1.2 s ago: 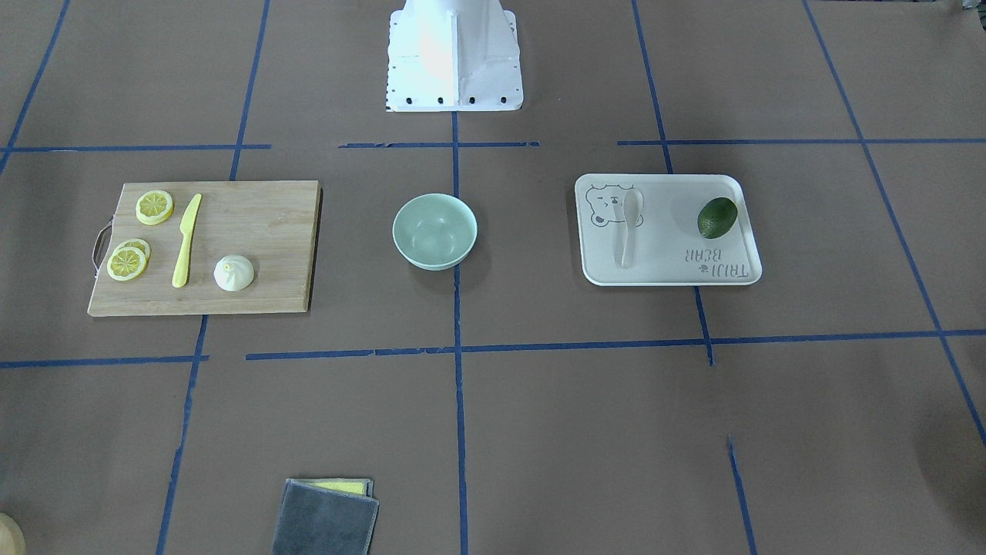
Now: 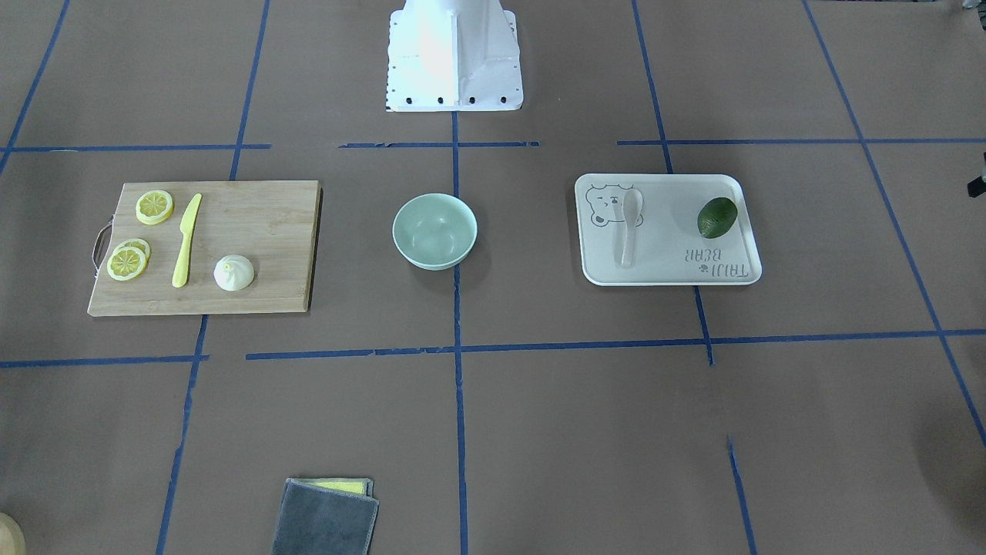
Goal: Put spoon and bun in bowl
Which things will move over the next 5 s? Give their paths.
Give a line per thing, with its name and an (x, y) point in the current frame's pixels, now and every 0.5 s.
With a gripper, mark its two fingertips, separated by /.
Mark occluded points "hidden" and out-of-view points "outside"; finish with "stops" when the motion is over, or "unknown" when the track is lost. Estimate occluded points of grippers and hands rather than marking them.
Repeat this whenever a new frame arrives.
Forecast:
white spoon: (629, 225) (629, 225) (629, 225) (629, 225) (629, 225) (629, 225) hidden hidden hidden hidden (469, 258)
robot's left gripper: outside/(976, 192) (841, 234)/(793, 205) (678, 240)/(628, 219) (662, 252)/(615, 237) (659, 257)/(620, 246) (647, 248)/(613, 238) (635, 244)/(618, 238) (613, 233)/(604, 230) (502, 237)/(492, 236) (455, 256)/(445, 257) (480, 264)/(466, 266)

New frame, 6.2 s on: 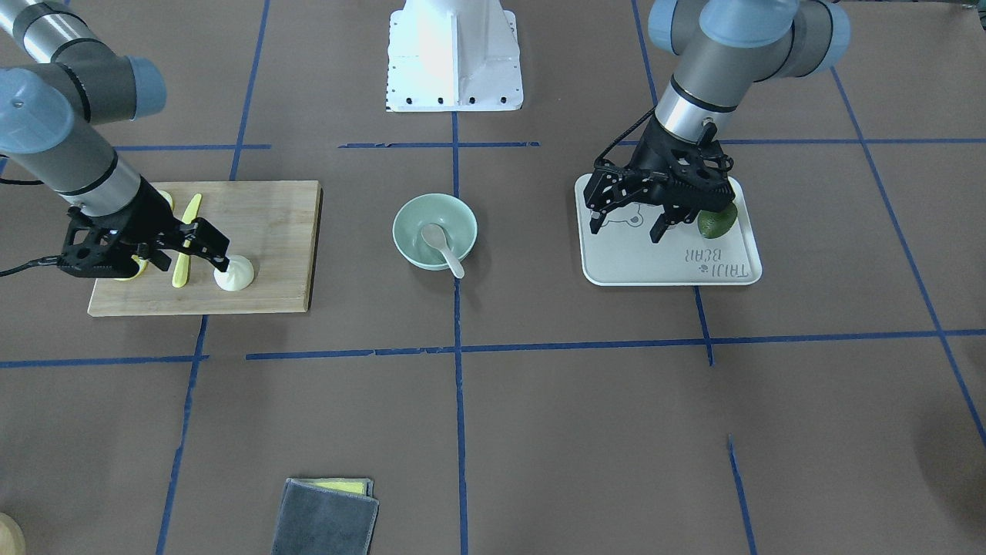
round white bun: (234, 273) (234, 273) (234, 273) (234, 273) (234, 273) (265, 270) (317, 264) (365, 252) (414, 238) (441, 231) (441, 231)
robot's left gripper: (651, 239)/(596, 230) (662, 239)/(606, 230) (663, 240)/(607, 232) (663, 240)/(607, 232) (663, 240)/(607, 232) (664, 239)/(608, 231) (678, 227)/(622, 217) (687, 225)/(631, 217) (690, 226)/(633, 218) (726, 235)/(666, 225) (922, 246)/(850, 229)
robot's right gripper: (224, 267)/(170, 267) (254, 264)/(202, 262) (259, 267)/(209, 266) (256, 272)/(206, 271) (253, 276)/(215, 274) (257, 279)/(240, 278) (325, 269)/(306, 268) (426, 226)/(407, 224) (451, 212)/(423, 210) (431, 223)/(382, 218) (271, 249)/(217, 246)

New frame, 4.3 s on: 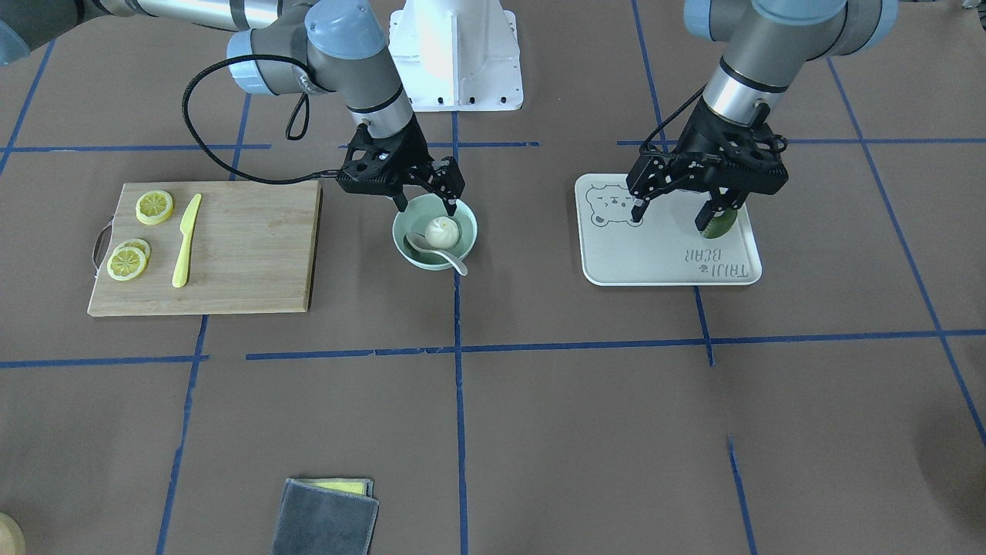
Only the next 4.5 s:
robot's left gripper: (698, 228)/(639, 219) (815, 244)/(749, 232) outside outside outside outside outside outside outside outside
robot's right gripper: (449, 214)/(407, 210) (360, 236)/(310, 231) (140, 264)/(78, 266) outside outside outside stops

